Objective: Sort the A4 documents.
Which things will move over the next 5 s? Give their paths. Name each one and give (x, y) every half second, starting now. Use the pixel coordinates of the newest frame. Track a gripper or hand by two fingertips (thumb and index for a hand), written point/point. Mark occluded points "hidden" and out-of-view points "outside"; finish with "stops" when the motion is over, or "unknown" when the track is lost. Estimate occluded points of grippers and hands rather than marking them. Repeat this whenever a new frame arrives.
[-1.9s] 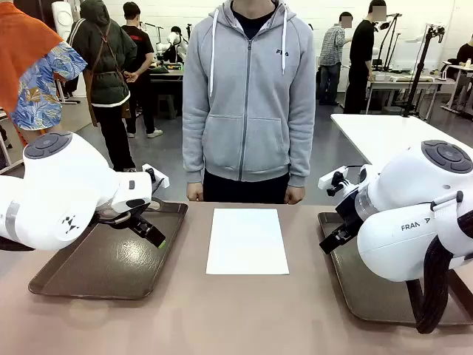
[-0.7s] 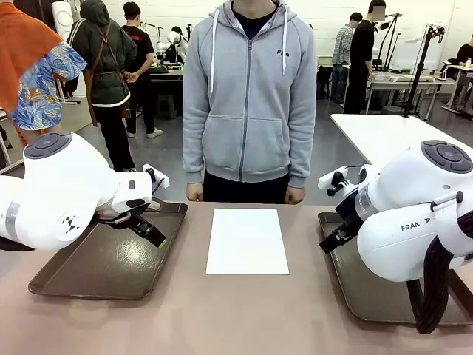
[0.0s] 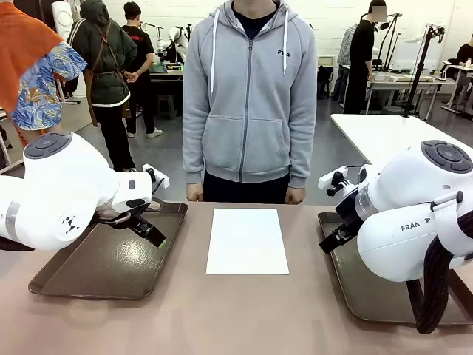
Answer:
hand on the left: (201, 200)/(195, 199) (201, 200)/(195, 199) (201, 200)/(195, 199) (201, 200)/(195, 199) (202, 200)/(196, 199) (202, 200)/(196, 199) (202, 200)/(196, 199) (202, 200)/(196, 199) (202, 200)/(196, 199) (209, 201)/(200, 205) (217, 203)/(205, 211)
robot's left gripper: (160, 245)/(137, 228) (160, 244)/(137, 228) (144, 227)/(119, 215) (122, 202)/(100, 191) (83, 176)/(59, 166) (70, 168)/(45, 159) (75, 169)/(52, 160) (78, 169)/(57, 161) stops
robot's right gripper: (349, 234)/(323, 250) (349, 234)/(323, 250) (368, 215)/(339, 226) (440, 169)/(411, 176) outside/(455, 164) outside/(448, 174) (472, 171)/(446, 178) stops

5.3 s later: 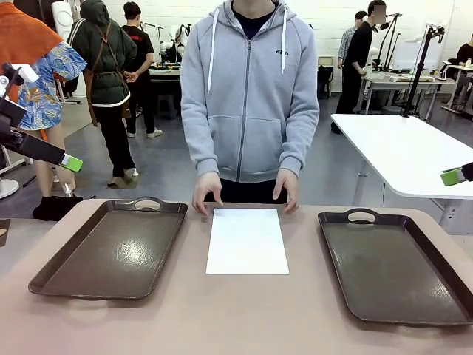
white A4 sheet: (247, 240) (247, 233) (247, 226) (249, 209) (256, 164) (258, 160) (260, 161) (256, 157) (253, 148) (255, 143) (257, 143)
hand on the left: (222, 204)/(208, 215) (219, 204)/(209, 212) (217, 203)/(210, 208) (215, 195)/(213, 199) (217, 164)/(219, 170) (225, 155)/(221, 160) (228, 155)/(221, 159) (222, 150)/(217, 154) (183, 160)/(171, 164) (137, 187)/(113, 194) (142, 192)/(120, 206)
hand on the right: (275, 198)/(285, 211) (277, 200)/(285, 213) (278, 201)/(284, 216) (280, 193)/(285, 209) (284, 159)/(289, 170) (287, 162)/(292, 167) (287, 160)/(294, 166) (283, 158)/(286, 163) (284, 154)/(279, 158) (290, 150)/(284, 155) (290, 150)/(285, 155)

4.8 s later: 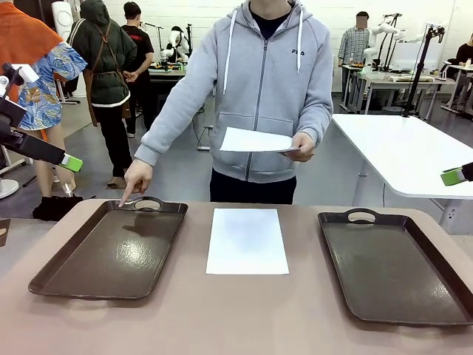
white A4 sheet: (256, 142) (258, 146) (256, 147) (253, 147) (250, 147) (249, 147) (249, 146) (247, 144) stops
hand on the right: (291, 149)/(285, 154) (289, 152)/(285, 157) (286, 153)/(284, 158) (283, 153)/(283, 158) (279, 152)/(282, 158) (278, 152)/(282, 158) (277, 151)/(280, 157) (276, 148)/(277, 154) stops
robot's left gripper: (78, 167)/(57, 159) (78, 167)/(57, 159) (78, 167)/(57, 159) (78, 167)/(57, 159) (84, 169)/(63, 165) (116, 142)/(96, 152) (157, 126)/(143, 148) (189, 119)/(178, 145) (206, 122)/(199, 150) (221, 123)/(216, 153) (228, 124)/(225, 150)

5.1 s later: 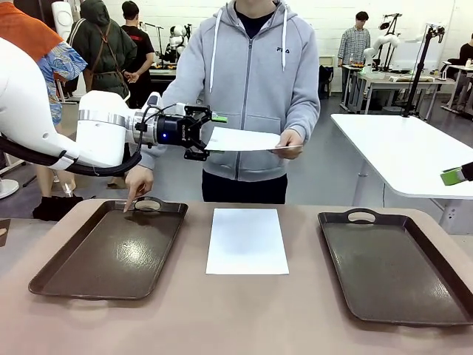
white A4 sheet: (247, 141) (248, 141) (249, 143) (249, 144) (247, 146) (248, 148) (241, 149) (228, 150) (191, 165) (153, 191) (141, 205)
hand on the right: (276, 146)/(276, 152) (277, 146)/(279, 153) (277, 147)/(282, 153) (277, 147)/(286, 153) (278, 146)/(288, 151) (282, 150)/(286, 156) (285, 167)/(287, 172) (286, 191)/(290, 193) (285, 200)/(289, 201) stops
robot's left gripper: (229, 125)/(227, 148) (231, 133)/(230, 142) (230, 138)/(230, 138) (230, 137)/(230, 137) (230, 135)/(230, 135) (230, 135)/(230, 136) (230, 135)/(230, 136) (225, 124)/(225, 124) (184, 148)/(184, 149) (148, 165)/(148, 166) (135, 188)/(135, 188)

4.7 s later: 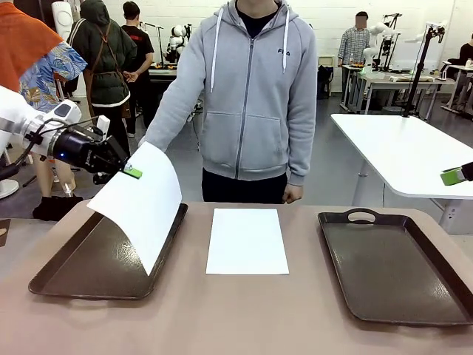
white A4 sheet: (142, 201) (140, 208) (138, 215) (136, 223) (130, 233) (120, 243) (120, 243) (128, 244) (126, 246) stops
hand on the left: (140, 195)/(122, 210) (140, 194)/(122, 210) (140, 194)/(123, 209) (140, 194)/(123, 209) (140, 194)/(124, 208) (140, 192)/(123, 206) (140, 192)/(125, 206) (141, 192)/(126, 206) (141, 191)/(125, 205) (141, 191)/(124, 204) (155, 192)/(141, 203)
robot's left gripper: (141, 175)/(141, 176) (132, 191)/(132, 191) (131, 195)/(131, 195) (130, 200)/(130, 200) (121, 212)/(121, 213) (107, 223)/(107, 223) (109, 223)/(108, 223) (113, 227)/(113, 227) (117, 228)/(108, 231) (121, 224)/(98, 231) (115, 221)/(86, 229)

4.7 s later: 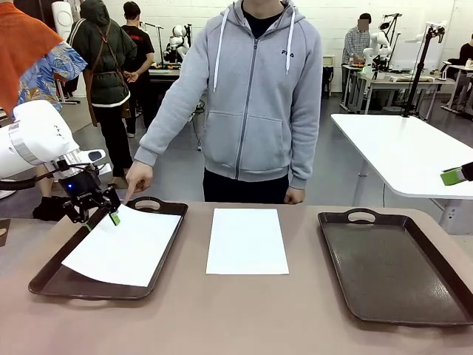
hand on the left: (141, 191)/(124, 204) (165, 193)/(153, 202) (189, 196)/(181, 200) (198, 197)/(193, 199) stops
robot's left gripper: (118, 224)/(95, 231) (114, 220)/(85, 228) (117, 217)/(89, 227) (116, 218)/(88, 227) (116, 218)/(88, 227) (116, 218)/(88, 227) (118, 216)/(89, 225) (112, 182)/(82, 187) (100, 158)/(73, 151) (91, 163)/(77, 157) (83, 160)/(70, 156)

